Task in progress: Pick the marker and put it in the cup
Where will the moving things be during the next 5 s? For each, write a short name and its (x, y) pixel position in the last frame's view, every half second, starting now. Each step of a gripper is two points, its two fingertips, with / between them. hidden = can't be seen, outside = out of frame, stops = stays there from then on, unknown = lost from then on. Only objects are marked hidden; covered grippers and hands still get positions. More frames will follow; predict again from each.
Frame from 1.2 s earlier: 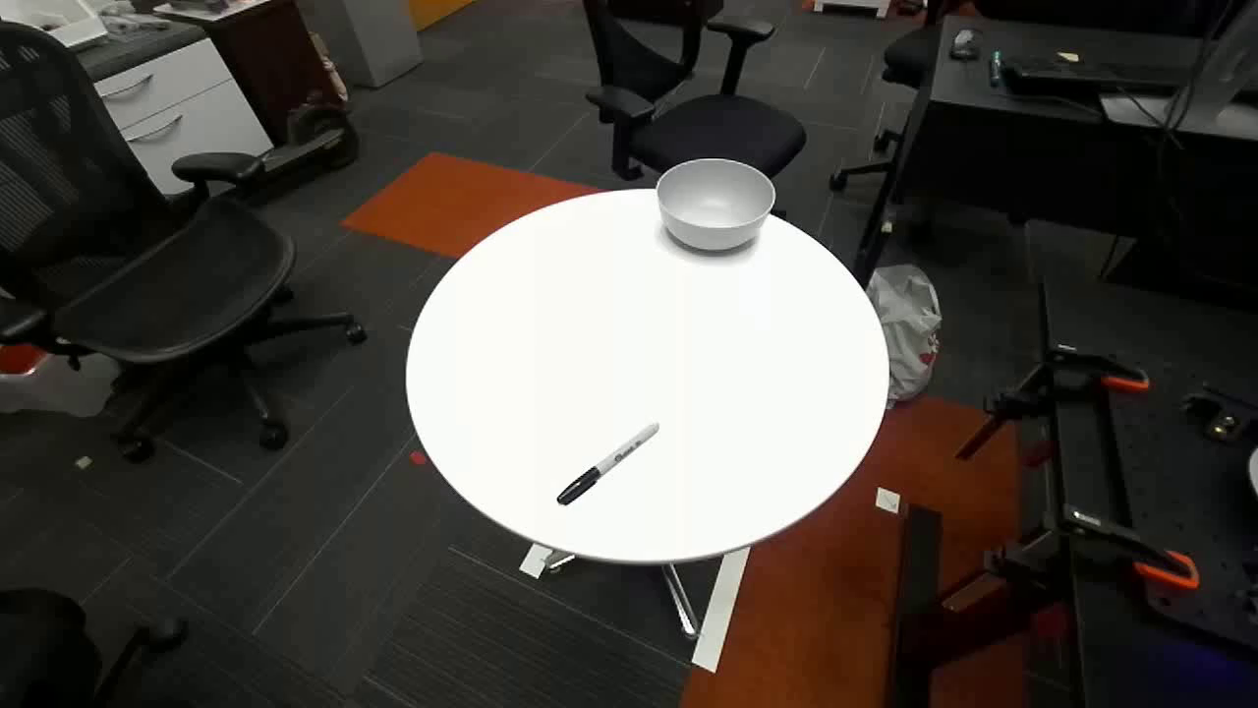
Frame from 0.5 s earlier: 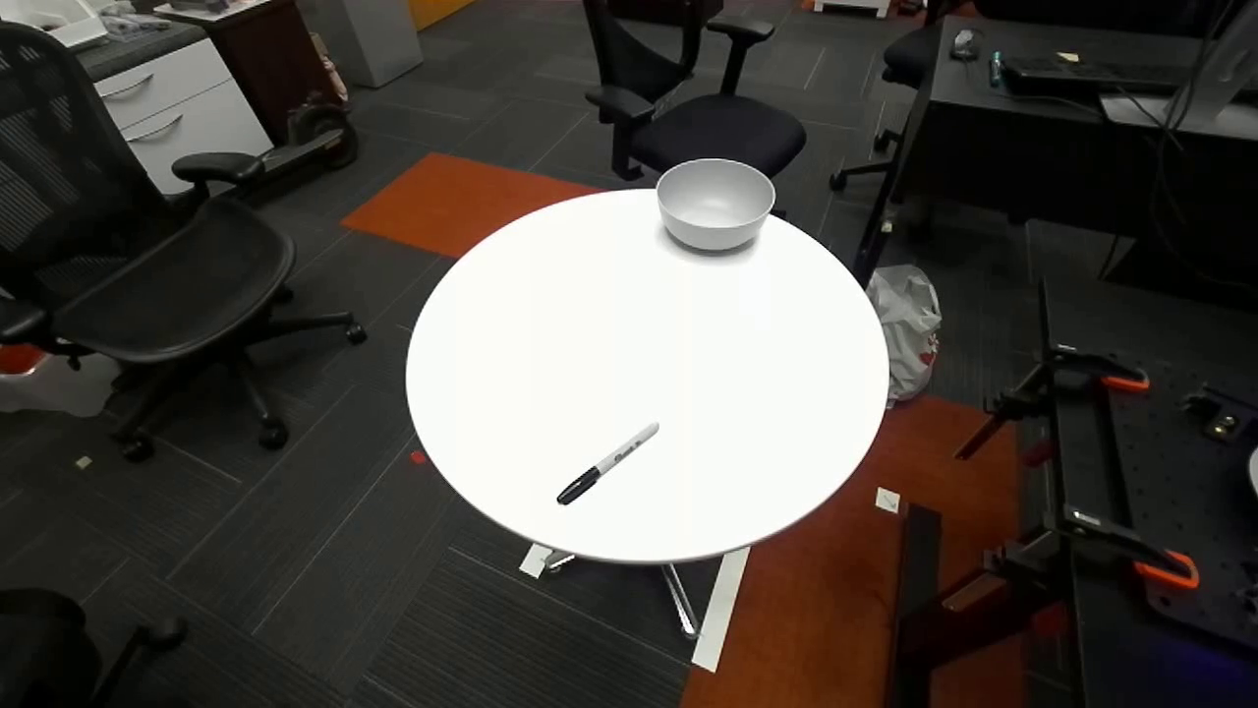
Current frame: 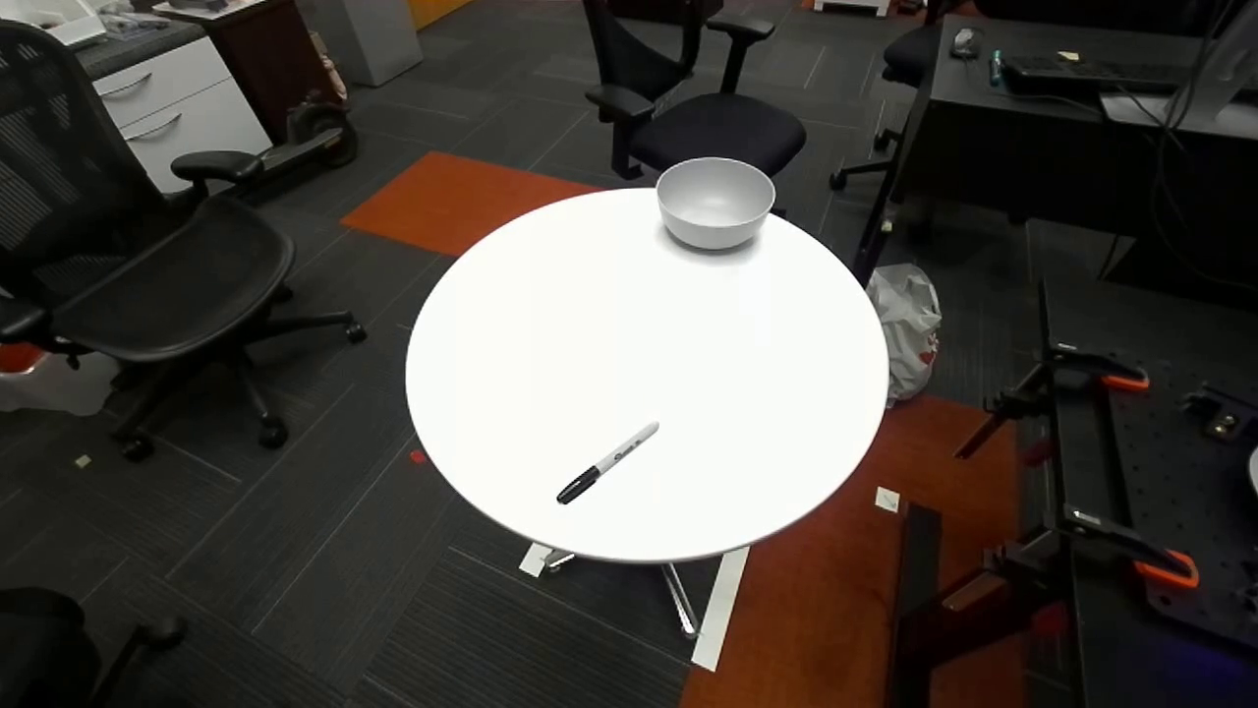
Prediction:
gripper: outside (678, 52)/(746, 106) (567, 204)/(639, 260) (508, 293)/(576, 356) (519, 324)/(588, 384) (532, 315)/(597, 373) (553, 348)/(616, 402) (578, 393)/(639, 444) (584, 424)/(641, 479) (593, 440)/(642, 490) (604, 459)/(622, 477)

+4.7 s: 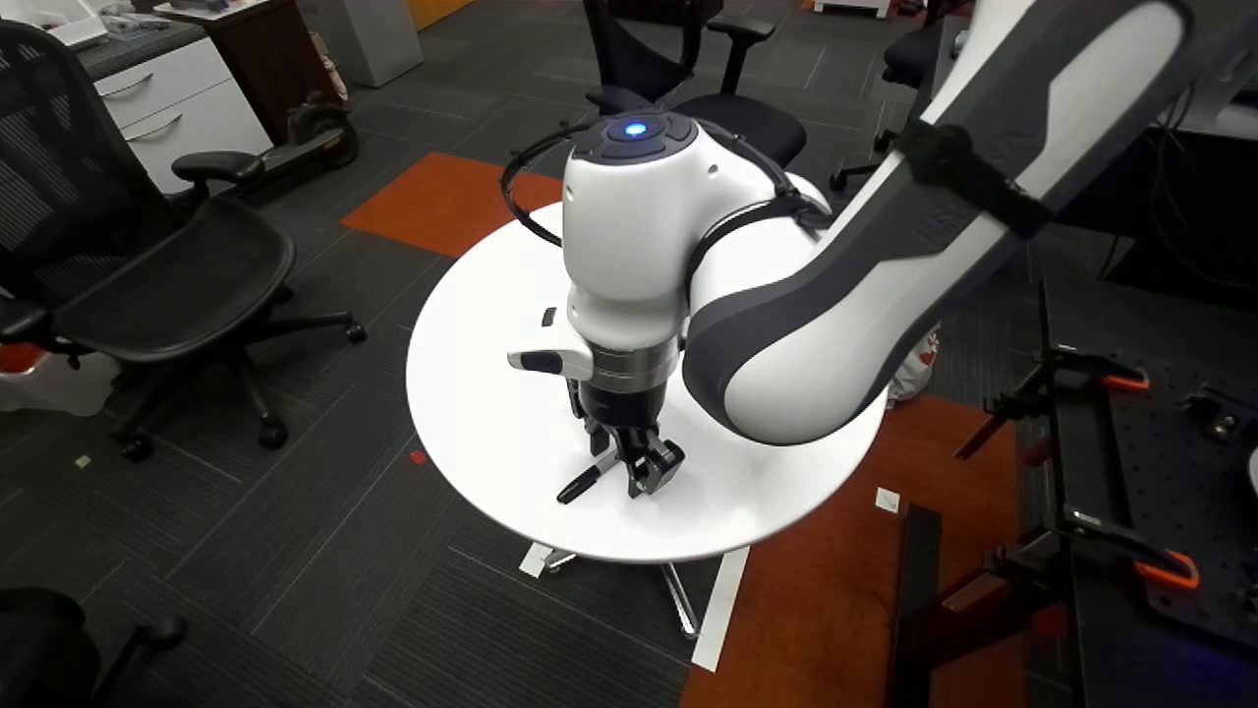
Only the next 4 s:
gray marker with black cap: (607, 462) (610, 467) (596, 417) (647, 240) (729, 128) (757, 117) (745, 139) (727, 174) (710, 214)
gripper: (599, 448)/(637, 488) (608, 465)/(616, 473) (591, 416)/(598, 425) (637, 238)/(642, 247) (723, 128)/(724, 137) (755, 112)/(755, 120) (743, 138)/(742, 145) (730, 145)/(727, 168) (732, 130)/(726, 177)

